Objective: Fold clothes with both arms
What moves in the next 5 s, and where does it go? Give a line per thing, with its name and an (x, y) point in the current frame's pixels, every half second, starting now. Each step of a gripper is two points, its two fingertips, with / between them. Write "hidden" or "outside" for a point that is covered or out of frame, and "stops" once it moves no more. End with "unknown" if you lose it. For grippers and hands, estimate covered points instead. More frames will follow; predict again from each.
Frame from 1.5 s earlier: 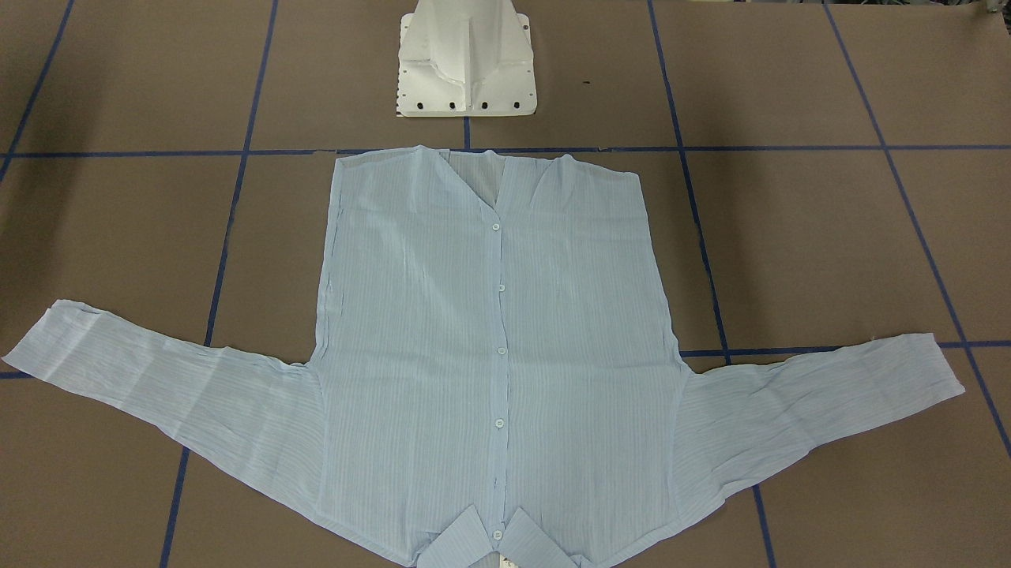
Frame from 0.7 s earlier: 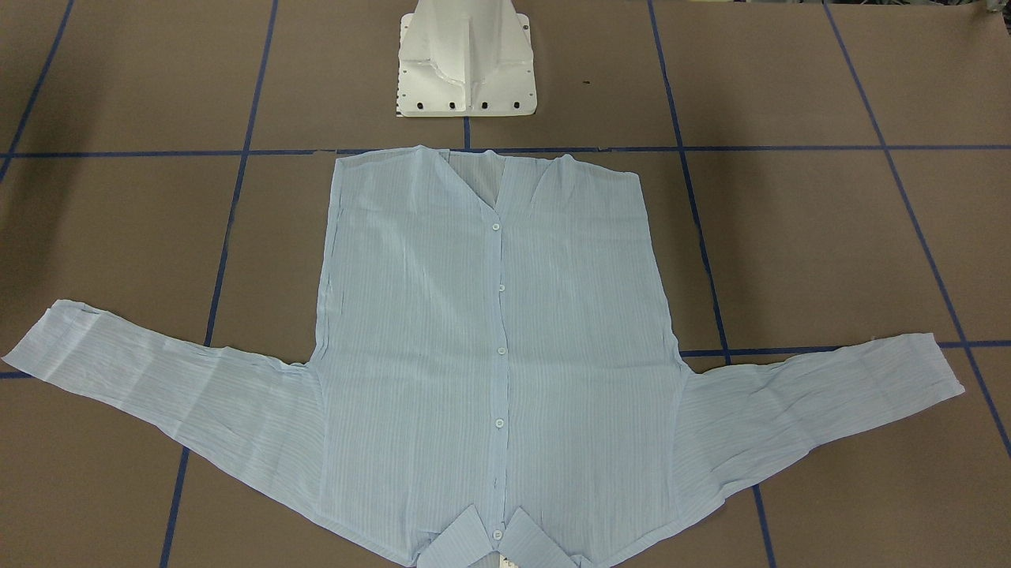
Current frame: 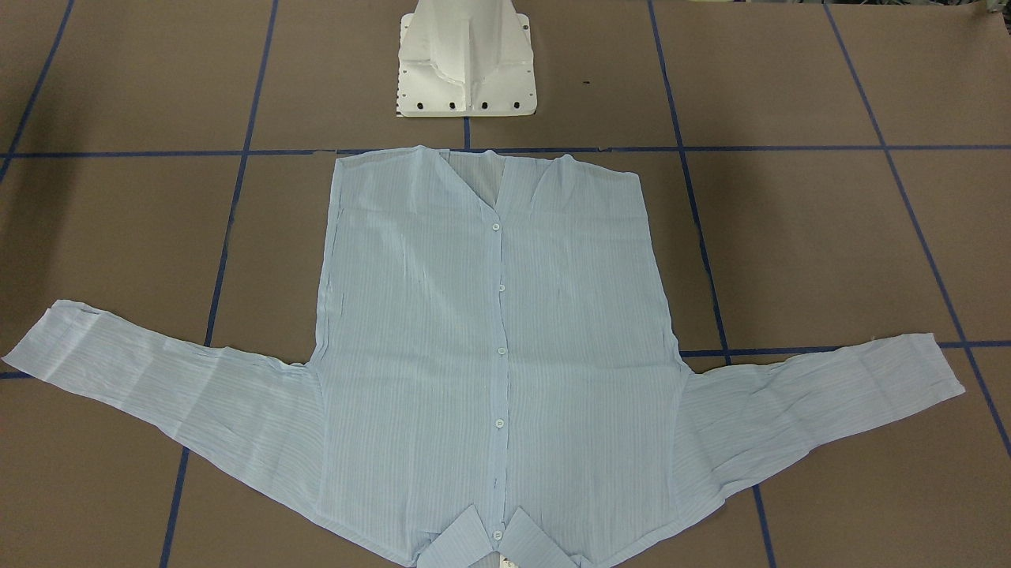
robot's right gripper: outside outside (45, 300)/outside (57, 311)/(3, 316) (62, 312)/(13, 317) (71, 314)/(26, 318) (78, 312)/(43, 316) (81, 311)/(52, 315) (63, 313)/(61, 313) (51, 308)/(49, 308) (141, 324)/(139, 325)

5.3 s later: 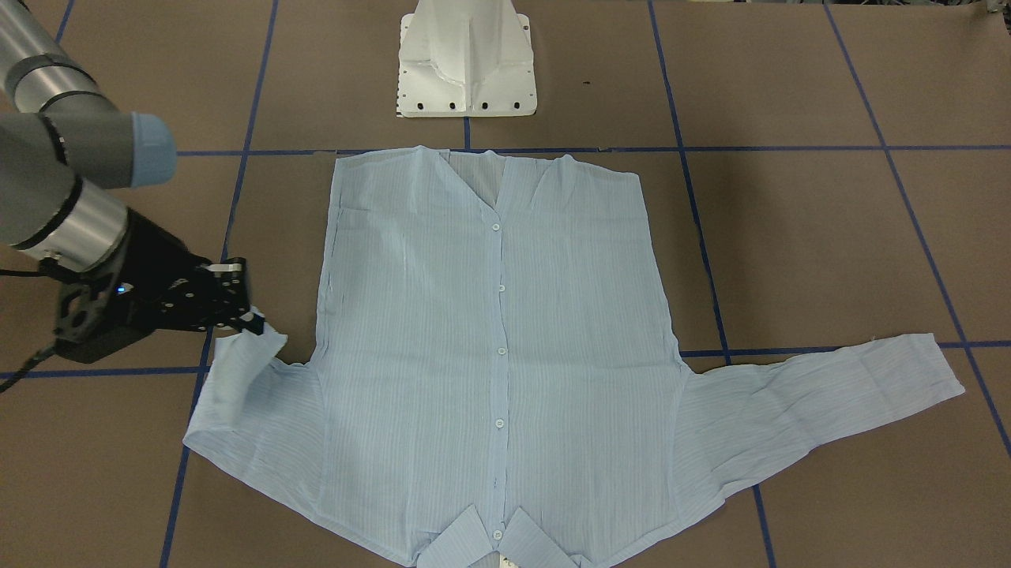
robot's left gripper: outside outside outside outside outside outside/(1001, 280) outside/(962, 319) (989, 333)/(939, 341) (969, 340)/(924, 349) (956, 342)/(918, 349) (941, 342)/(907, 347)
robot's right gripper: (257, 329)/(254, 330) (444, 332)/(440, 333) (521, 346)/(518, 347) (570, 335)/(565, 337) (650, 306)/(596, 331) (626, 298)/(562, 318) (526, 290)/(456, 297) (409, 276)/(338, 282) (395, 275)/(324, 282) stops

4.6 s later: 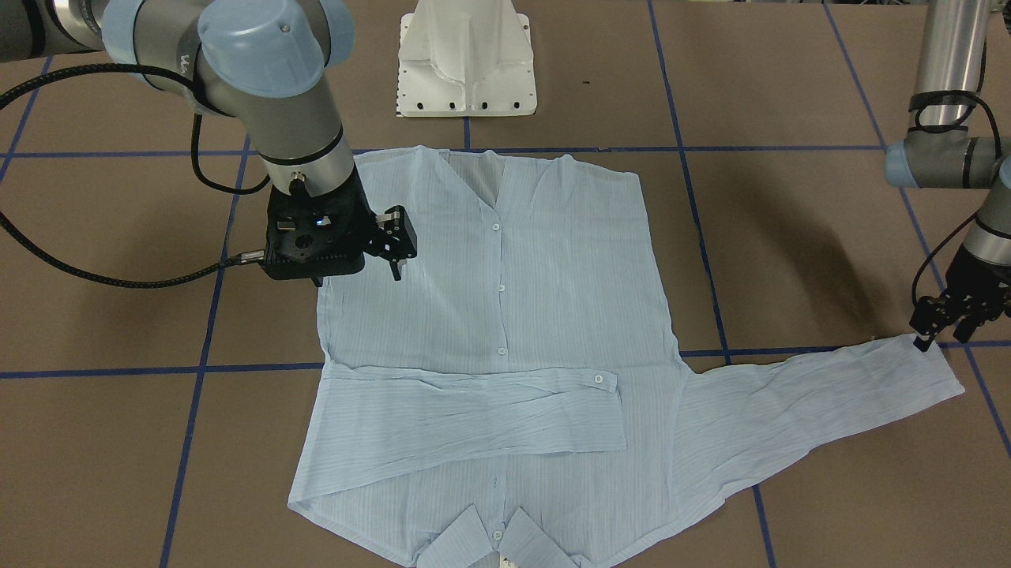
light blue button-up shirt: (540, 372) (540, 372) (540, 372) (540, 372) (539, 372) (528, 372) (514, 372) (508, 370) (501, 368) stops
robot's left gripper: (952, 342)/(915, 349) (939, 342)/(908, 347) (921, 343)/(910, 344) (909, 342)/(906, 342) (887, 338)/(884, 338) (817, 347)/(815, 348) (628, 348)/(625, 349) (510, 366)/(508, 368) (480, 362)/(478, 364) (424, 328)/(400, 344) (471, 319)/(425, 339)
robot's right gripper: (393, 277)/(322, 283) (390, 279)/(319, 284) (390, 279)/(319, 284) (384, 281)/(314, 286) (376, 280)/(306, 285) (325, 281)/(255, 288) (253, 282)/(179, 292) (229, 286)/(155, 295) (227, 287)/(153, 295) (228, 287)/(154, 295) (235, 278)/(161, 287)

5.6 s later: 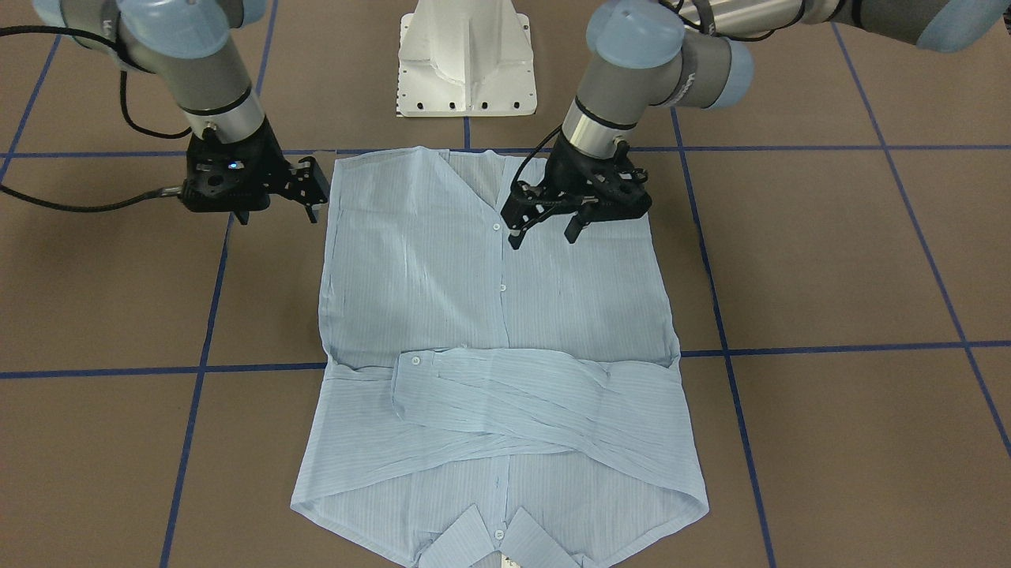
robot's left gripper: (562, 244)/(511, 249) (612, 198)/(557, 194) stops
robot's right gripper: (309, 222)/(245, 224) (349, 190)/(296, 190) (349, 177)/(302, 178) (353, 171)/(316, 172) (351, 167)/(327, 168) (347, 163)/(335, 164) (340, 163)/(339, 163) (352, 166)/(322, 167) (365, 174)/(334, 174) (361, 176)/(330, 175) (355, 178)/(325, 177)

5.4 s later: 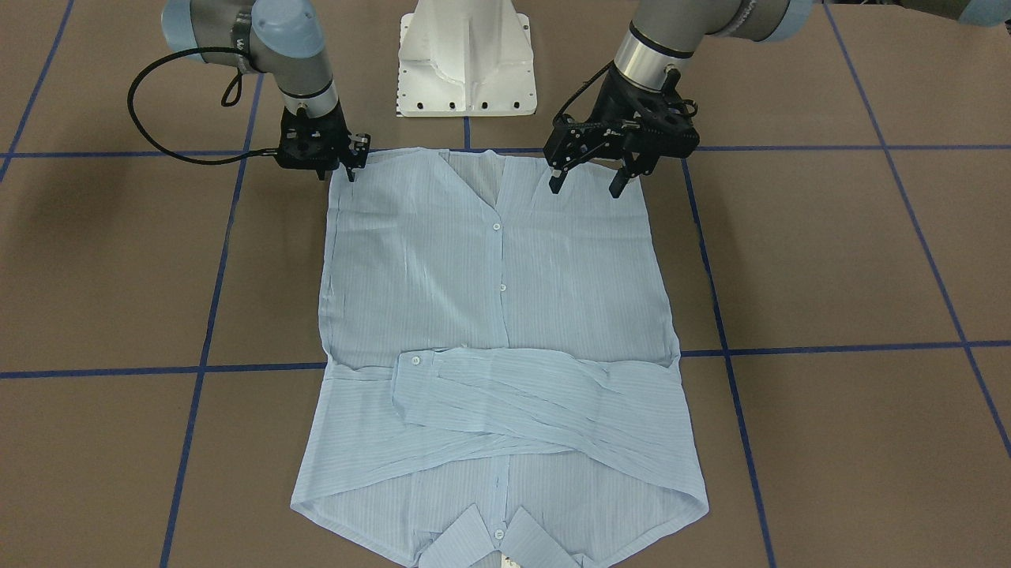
robot's left gripper: (609, 197)/(554, 192) (609, 197)/(554, 192) (610, 198)/(554, 193) (620, 201)/(566, 198) (631, 179)/(582, 181) (640, 171)/(597, 176) (644, 179)/(605, 186) (643, 185)/(612, 190) (639, 187)/(618, 190) (636, 187)/(620, 190) (627, 186)/(627, 186)
robot's right gripper: (351, 179)/(323, 177) (343, 179)/(330, 178) (339, 178)/(335, 178) (344, 173)/(344, 173) (352, 168)/(351, 168) (352, 169)/(352, 169) (351, 170)/(351, 170) stops

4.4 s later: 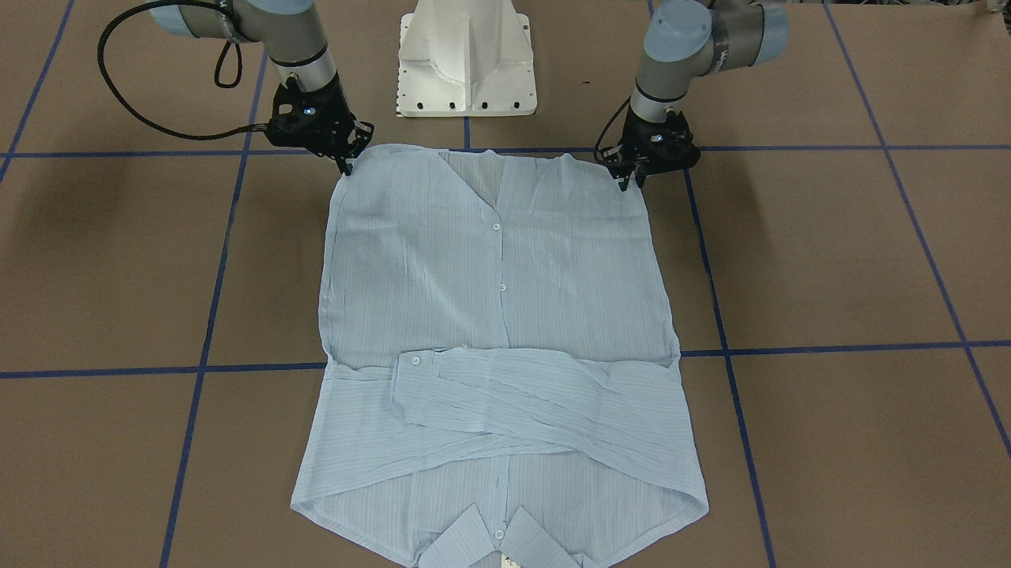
light blue button-up shirt: (499, 368) (499, 368) (499, 366) (499, 365) (499, 371) (499, 382) (499, 400) (498, 418) (498, 433) (499, 438) (500, 442)
robot's left gripper: (637, 187)/(620, 190) (628, 187)/(627, 187) (628, 184)/(627, 184) (648, 197)/(648, 197) (650, 197)/(649, 197) (657, 196)/(657, 196) (661, 203)/(661, 203) (674, 270)/(674, 270) (692, 371)/(692, 371) (722, 443)/(722, 443) (718, 460)/(718, 460)
robot's right gripper: (348, 173)/(347, 173) (346, 175)/(345, 175) (342, 176)/(342, 176) (328, 184)/(327, 184) (314, 190)/(314, 190) (301, 193)/(300, 193) (310, 203)/(309, 203) (284, 260)/(284, 260) (273, 371)/(273, 370) (296, 451)/(295, 451) (302, 469)/(301, 469)

